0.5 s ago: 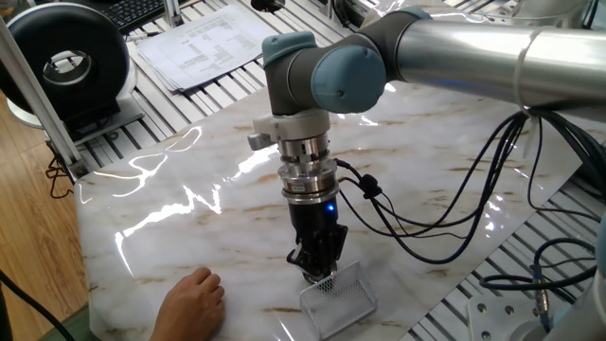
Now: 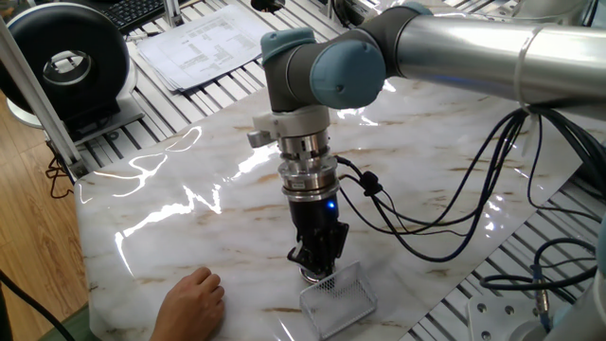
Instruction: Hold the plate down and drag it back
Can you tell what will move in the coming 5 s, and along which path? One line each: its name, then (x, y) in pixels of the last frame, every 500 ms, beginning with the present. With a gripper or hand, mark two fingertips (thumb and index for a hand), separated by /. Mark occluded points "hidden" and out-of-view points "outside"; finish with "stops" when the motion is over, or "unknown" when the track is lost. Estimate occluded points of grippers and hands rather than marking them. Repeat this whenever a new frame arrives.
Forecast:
small round metal plate: (317, 268) (316, 267) (315, 266) (313, 265) (305, 262) (300, 259) (298, 257) (296, 254) (295, 252) (297, 248) (298, 244)
gripper: (327, 285)/(327, 285) (328, 288)/(329, 288) (326, 287)/(326, 286) (324, 286)/(324, 286) (324, 284)/(324, 283) (315, 271)/(316, 271) (295, 242)/(296, 242) (301, 246)/(302, 246) (308, 266)/(309, 265) (305, 267)/(306, 266) (289, 234)/(289, 234)

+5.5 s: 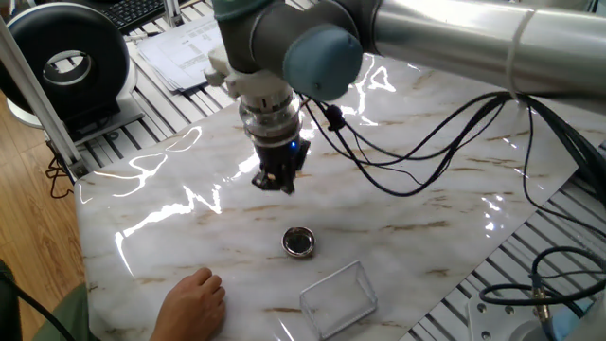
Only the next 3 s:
human hand: (187, 280)/(207, 270) (187, 280)/(209, 270) (188, 278)/(211, 269) (188, 278)/(209, 269) (180, 278)/(195, 266) outside outside
gripper: (288, 193)/(288, 193) (265, 175)/(265, 174) (268, 167)/(268, 167) (261, 163)/(262, 163) (238, 160)/(238, 159) (252, 145)/(253, 144) (276, 141)/(277, 140)

